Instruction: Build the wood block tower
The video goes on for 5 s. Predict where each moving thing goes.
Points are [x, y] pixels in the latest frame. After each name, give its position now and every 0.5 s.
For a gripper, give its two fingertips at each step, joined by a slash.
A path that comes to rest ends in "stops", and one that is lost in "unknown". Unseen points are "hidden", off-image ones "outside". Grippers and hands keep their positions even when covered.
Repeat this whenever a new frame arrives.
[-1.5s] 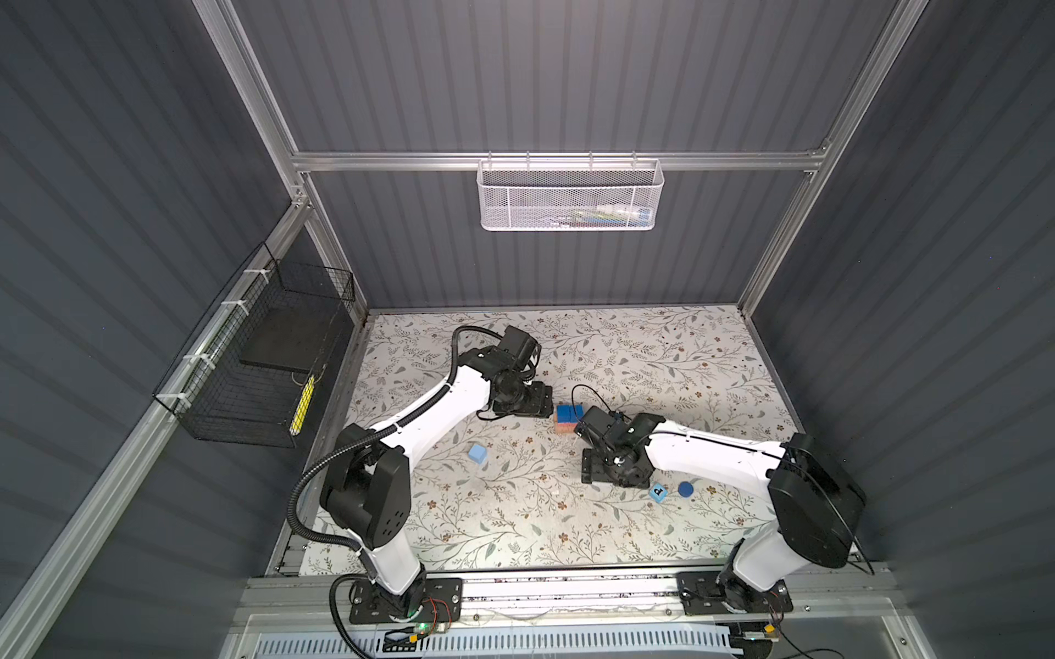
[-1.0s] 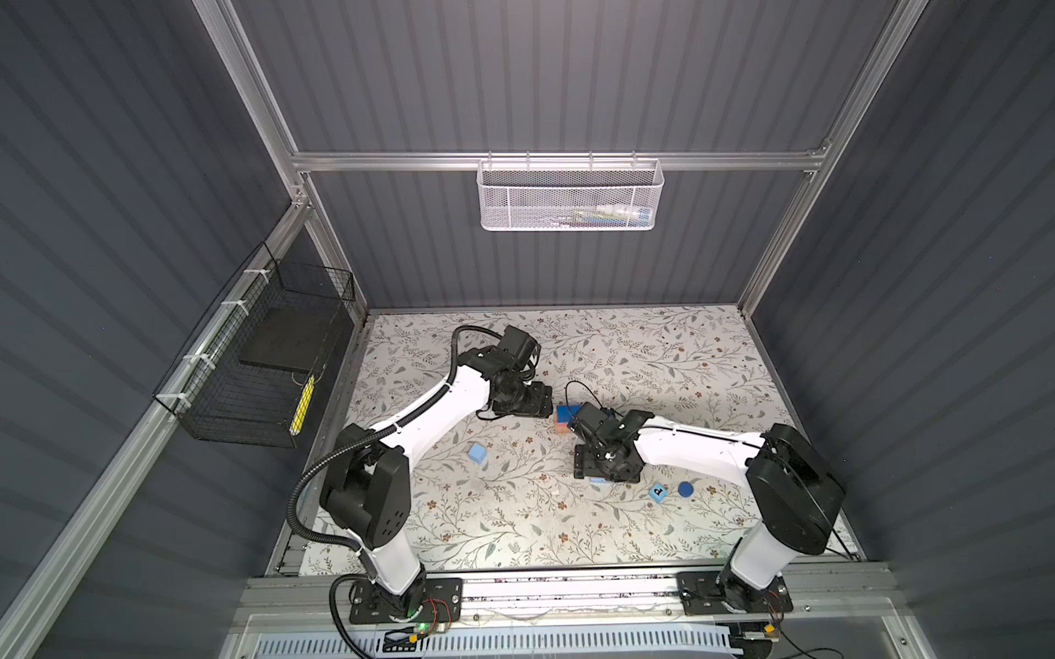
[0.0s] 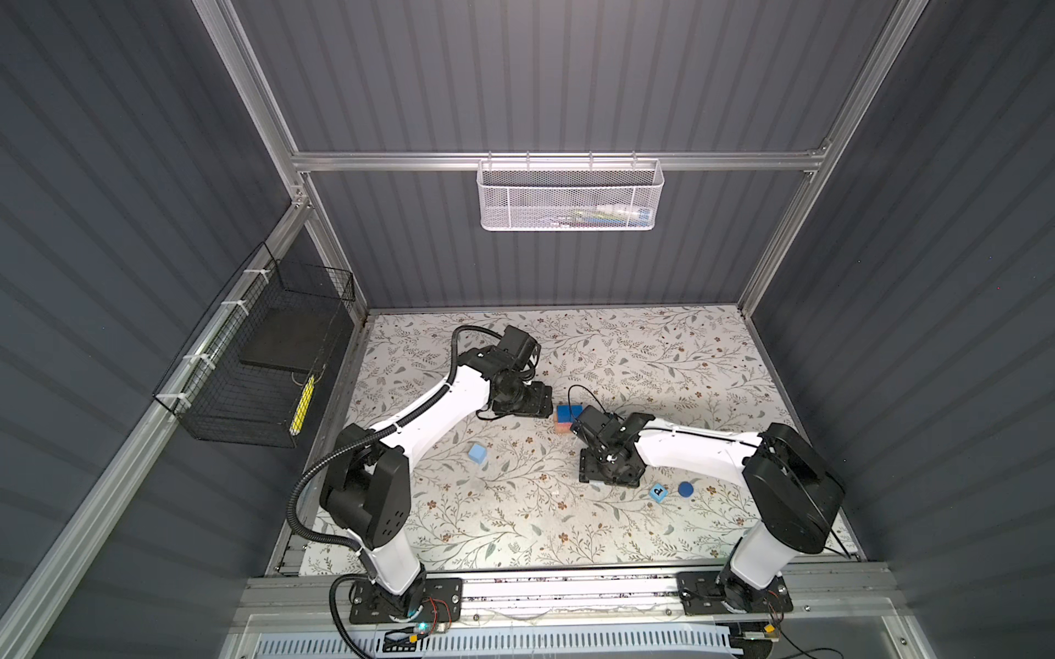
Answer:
light blue rectangular block: [603, 479] [603, 479] [603, 479] [603, 479] [603, 479] hidden [577, 410] stops
robot's left gripper: [522, 410]/[552, 412] [522, 410]/[552, 412] [522, 410]/[552, 412] [522, 410]/[552, 412] [522, 410]/[552, 412] [503, 399]/[533, 398] [471, 388]/[500, 382] stops
robot's right gripper: [586, 475]/[619, 479] [589, 476]/[618, 480] [589, 476]/[618, 480] [589, 476]/[619, 480] [592, 476]/[618, 480] [578, 435]/[604, 438] [564, 408]/[589, 410] stops

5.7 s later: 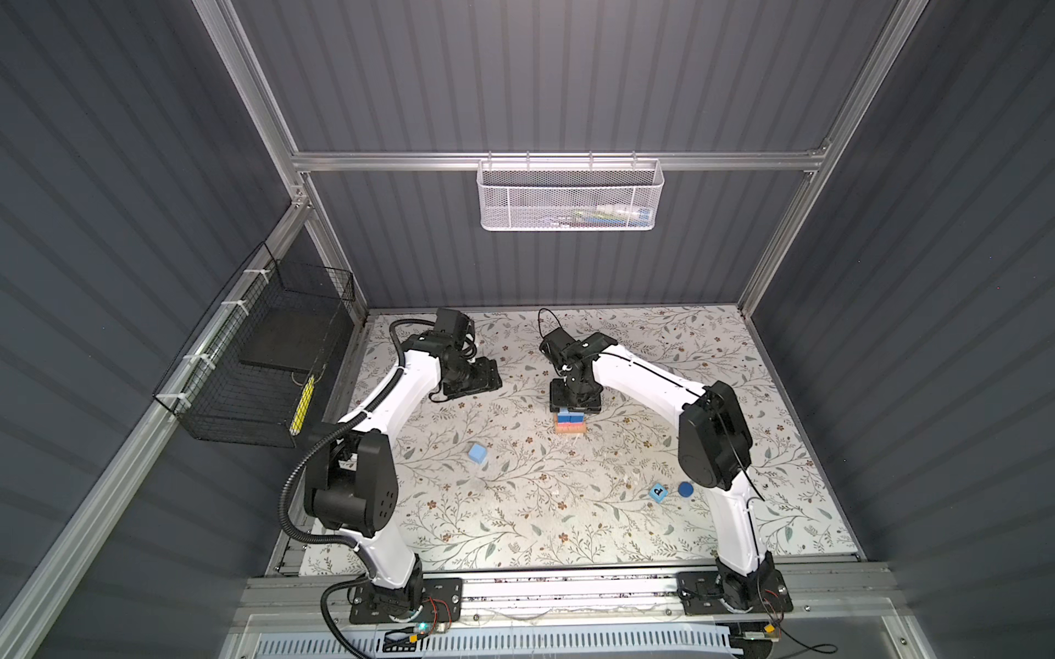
robot's left gripper: [472, 390]/[500, 384] [473, 390]/[500, 384] [473, 390]/[500, 384] [472, 396]/[500, 390] [472, 398]/[499, 392] [461, 422]/[492, 418] [454, 459]/[489, 457] [460, 456]/[489, 454] [468, 454]/[485, 453] stops
robot's right gripper: [556, 411]/[582, 412] [555, 411]/[583, 412] [552, 410]/[585, 411] [551, 406]/[590, 407] [571, 366]/[612, 372] [585, 373]/[625, 380] [614, 328]/[652, 337] [632, 351]/[668, 362] stops

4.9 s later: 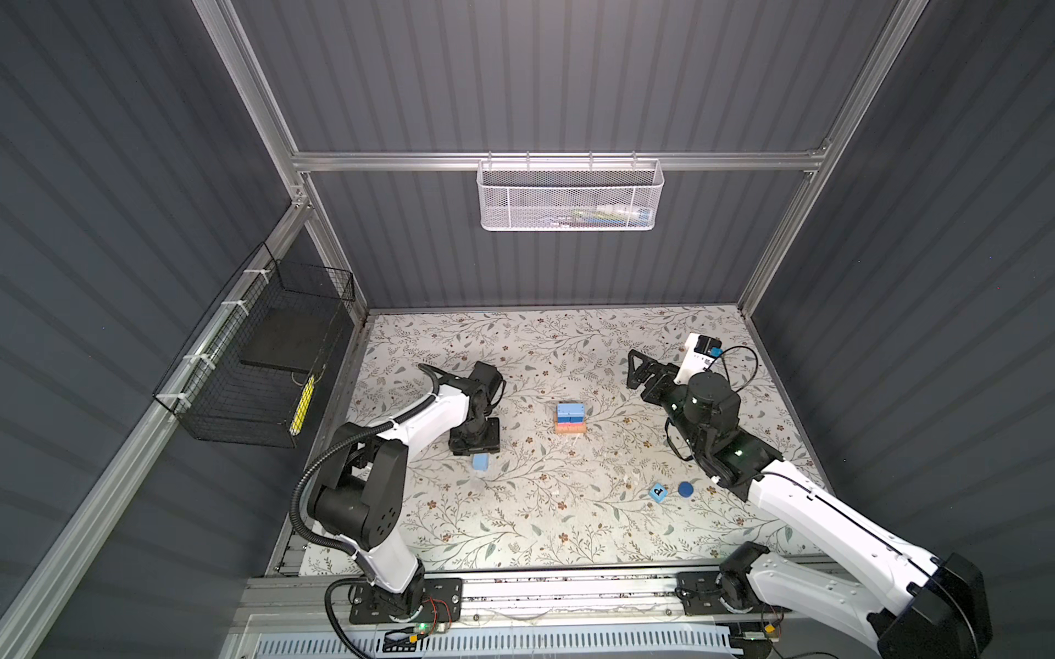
robot's left gripper: [471, 454]/[493, 452] [469, 462]/[493, 460] [473, 463]/[492, 462] [474, 464]/[491, 463] [475, 465]/[490, 464] [476, 466]/[488, 465] [483, 430]/[495, 429] [531, 391]/[543, 391] [558, 396]/[571, 396] [560, 398]/[573, 397] [564, 406]/[576, 405]
robot's right gripper: [631, 352]/[665, 364] [631, 352]/[665, 364] [630, 352]/[664, 364] [629, 353]/[664, 365] [630, 353]/[664, 365] [630, 352]/[664, 364] [632, 352]/[666, 365] [639, 359]/[675, 373] [657, 360]/[692, 377] [667, 364]/[702, 383] [673, 368]/[707, 388]

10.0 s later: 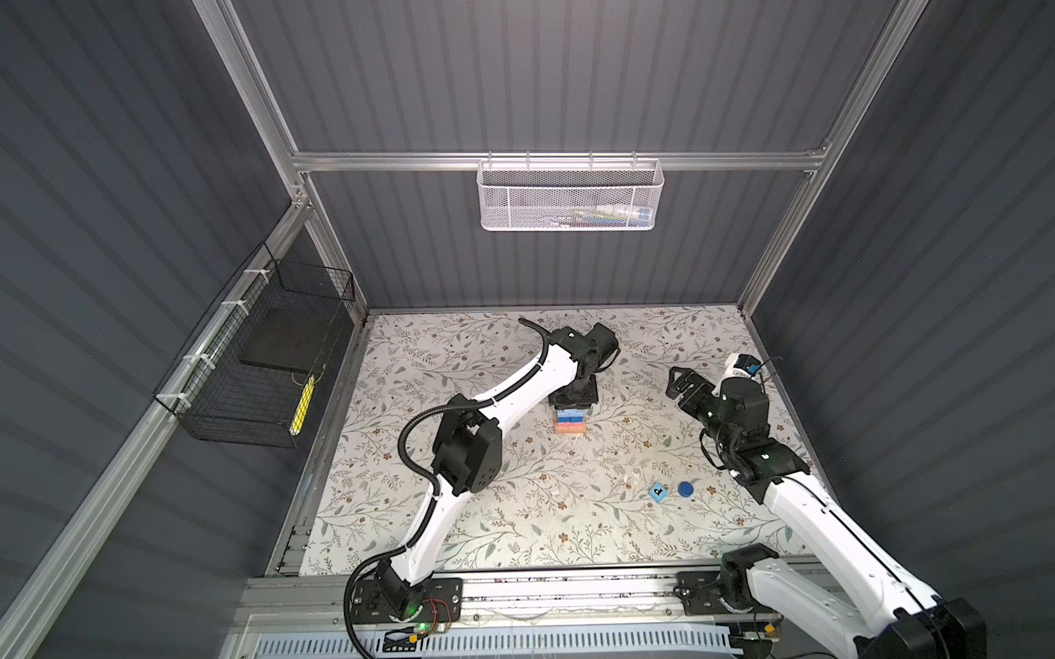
robot's left gripper: [564, 407]/[577, 406] [564, 407]/[577, 406] [558, 407]/[583, 406] [552, 405]/[592, 403] [547, 371]/[592, 369] [517, 354]/[563, 354] [479, 360]/[525, 357] [478, 372]/[523, 370] stops
robot's right gripper: [673, 370]/[704, 391] [673, 370]/[704, 391] [672, 370]/[703, 391] [671, 371]/[702, 392] [676, 369]/[702, 396] [683, 376]/[705, 411] [661, 386]/[689, 412] [638, 457]/[670, 471] [639, 495]/[674, 511] [634, 495]/[668, 511] [623, 482]/[656, 499]

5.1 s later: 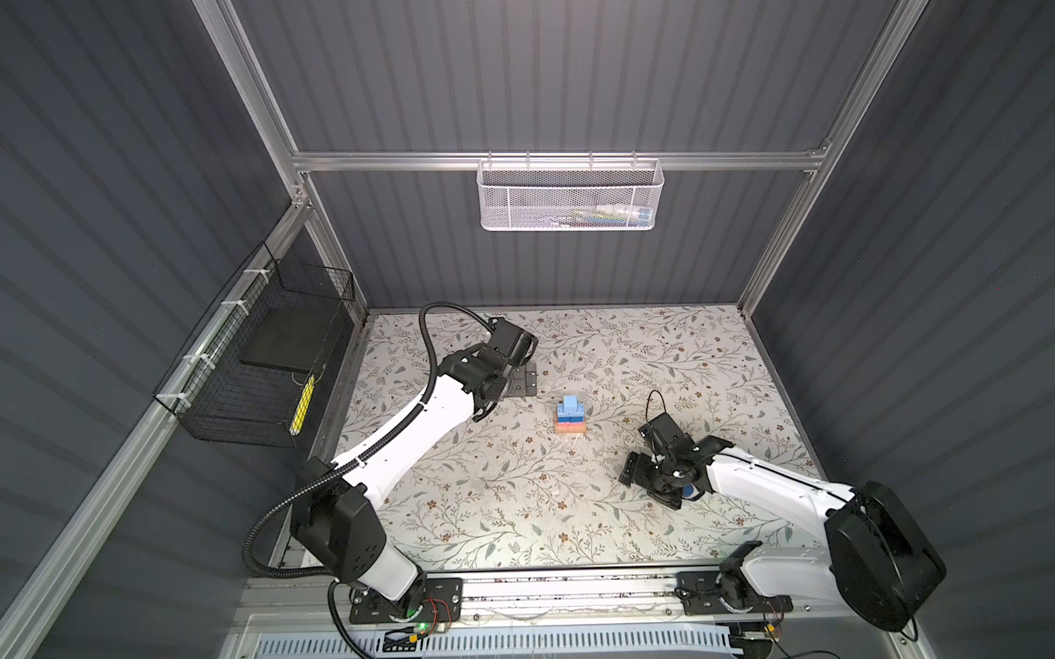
robot's left gripper: [481, 378]/[525, 377] [481, 378]/[525, 377] [482, 379]/[526, 378] [482, 379]/[526, 378] [482, 379]/[526, 378] [482, 379]/[526, 378] [482, 379]/[526, 378] [482, 379]/[527, 379] [482, 384]/[525, 386] [469, 375]/[511, 382] [437, 356]/[474, 371]
robot's right gripper: [621, 480]/[653, 497] [610, 471]/[641, 488] [619, 456]/[651, 470] [639, 466]/[672, 468] [630, 475]/[659, 473] [625, 474]/[651, 473] stops

